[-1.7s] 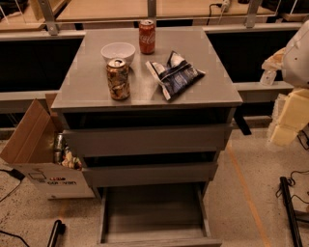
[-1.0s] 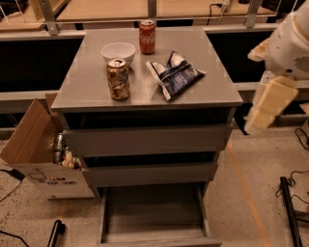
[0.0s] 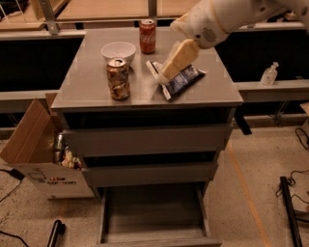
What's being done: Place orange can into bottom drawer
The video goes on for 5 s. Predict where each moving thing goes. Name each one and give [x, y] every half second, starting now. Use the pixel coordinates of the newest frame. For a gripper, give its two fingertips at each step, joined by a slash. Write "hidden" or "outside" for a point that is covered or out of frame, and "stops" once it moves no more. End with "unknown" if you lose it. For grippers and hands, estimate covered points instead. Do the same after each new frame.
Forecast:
orange patterned can: [118, 80] [118, 80] [118, 80] [118, 80] [119, 76] [121, 71] [123, 70] [127, 77] [133, 100] [139, 126] [146, 147]
robot gripper: [161, 80]/[162, 67] [138, 82]/[140, 67] [122, 82]/[125, 66] [111, 79]/[113, 63] [109, 76]/[111, 59] [112, 72]/[115, 54] [115, 72]/[118, 50] [121, 79]/[123, 55] [127, 103]/[129, 80] [133, 130]/[135, 107] [141, 152]/[143, 129]

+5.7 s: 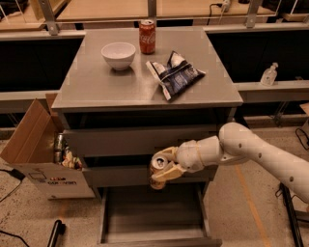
orange patterned can: [158, 172] [153, 183] [152, 201] [153, 203] [154, 205] [155, 208] [155, 211] [154, 213] [161, 217] [172, 221] [182, 225]
robot gripper: [154, 178]/[154, 156] [149, 187]/[150, 168] [148, 206]/[149, 188] [149, 208]/[150, 191] [150, 210]/[152, 193] [150, 213]/[153, 197] [150, 216]/[152, 200] [150, 219]/[152, 202] [156, 223]/[159, 200] [164, 229]/[169, 197] [172, 234]/[179, 193]

